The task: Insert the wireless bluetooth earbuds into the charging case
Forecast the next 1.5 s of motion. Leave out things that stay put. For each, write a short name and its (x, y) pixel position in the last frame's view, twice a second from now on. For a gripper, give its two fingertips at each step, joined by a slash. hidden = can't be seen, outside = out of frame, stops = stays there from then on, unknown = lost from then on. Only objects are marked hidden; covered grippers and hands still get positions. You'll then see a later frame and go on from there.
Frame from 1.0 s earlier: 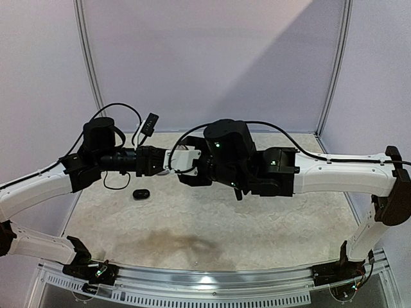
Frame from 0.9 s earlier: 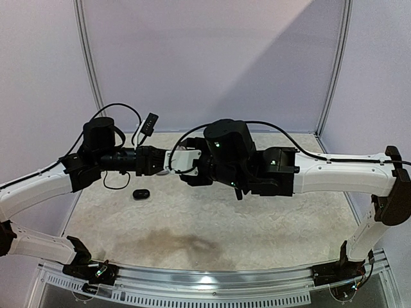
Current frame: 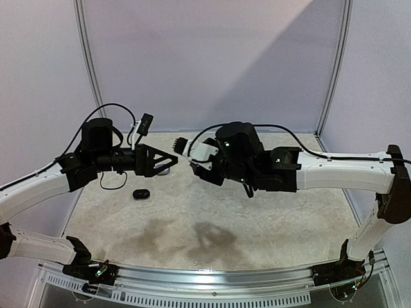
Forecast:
robot's left gripper: (167, 155)/(177, 159) (147, 162)/(165, 169) (143, 164)/(161, 171) (128, 159)/(149, 165)
robot's right gripper: (193, 163)/(200, 147) (199, 188)/(209, 180) (195, 208)/(213, 197) (230, 153)/(254, 151)

